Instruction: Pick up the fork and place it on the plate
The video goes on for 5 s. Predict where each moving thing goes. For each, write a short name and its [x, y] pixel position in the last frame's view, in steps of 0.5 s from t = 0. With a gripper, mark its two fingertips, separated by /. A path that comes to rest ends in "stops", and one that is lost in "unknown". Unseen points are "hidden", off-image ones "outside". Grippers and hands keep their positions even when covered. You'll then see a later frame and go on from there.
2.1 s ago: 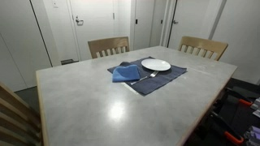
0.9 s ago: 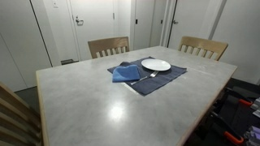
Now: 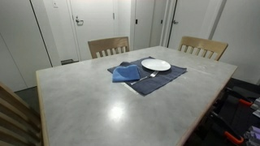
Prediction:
gripper: outside outside outside [169, 8]/outside [165, 11]/[174, 3] [161, 27]/[168, 23] [157, 28]/[164, 27] [153, 40]/[159, 42] [153, 36]/[159, 38] [150, 40]/[156, 43] [149, 52]/[156, 57]

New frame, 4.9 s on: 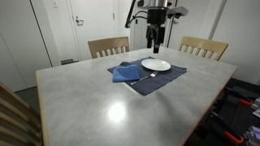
gripper: [149, 48]/[155, 53] [150, 61]/[157, 66] [149, 65]/[157, 70] [147, 68]/[154, 74] [142, 69]/[148, 76] [141, 71]/[147, 78] [142, 71]/[148, 79] [142, 73]/[147, 80] [143, 75]/[147, 81] [144, 78]/[145, 79] [144, 78]/[145, 79]

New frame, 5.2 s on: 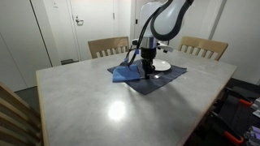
silver fork: [149, 76] [151, 72] [154, 69] [156, 66] [158, 62] [155, 63] [152, 66] stops
gripper: [146, 78]/[147, 79] [149, 74]/[149, 75] [153, 71]/[153, 71] [156, 68]/[157, 69] [157, 63]/[157, 64] [154, 64]/[154, 65] [151, 67]/[151, 68] [151, 67]/[152, 68] stops

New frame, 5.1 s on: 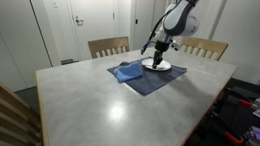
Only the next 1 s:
gripper: [153, 67]/[154, 69] [155, 64]/[157, 69] [157, 56]/[160, 62]

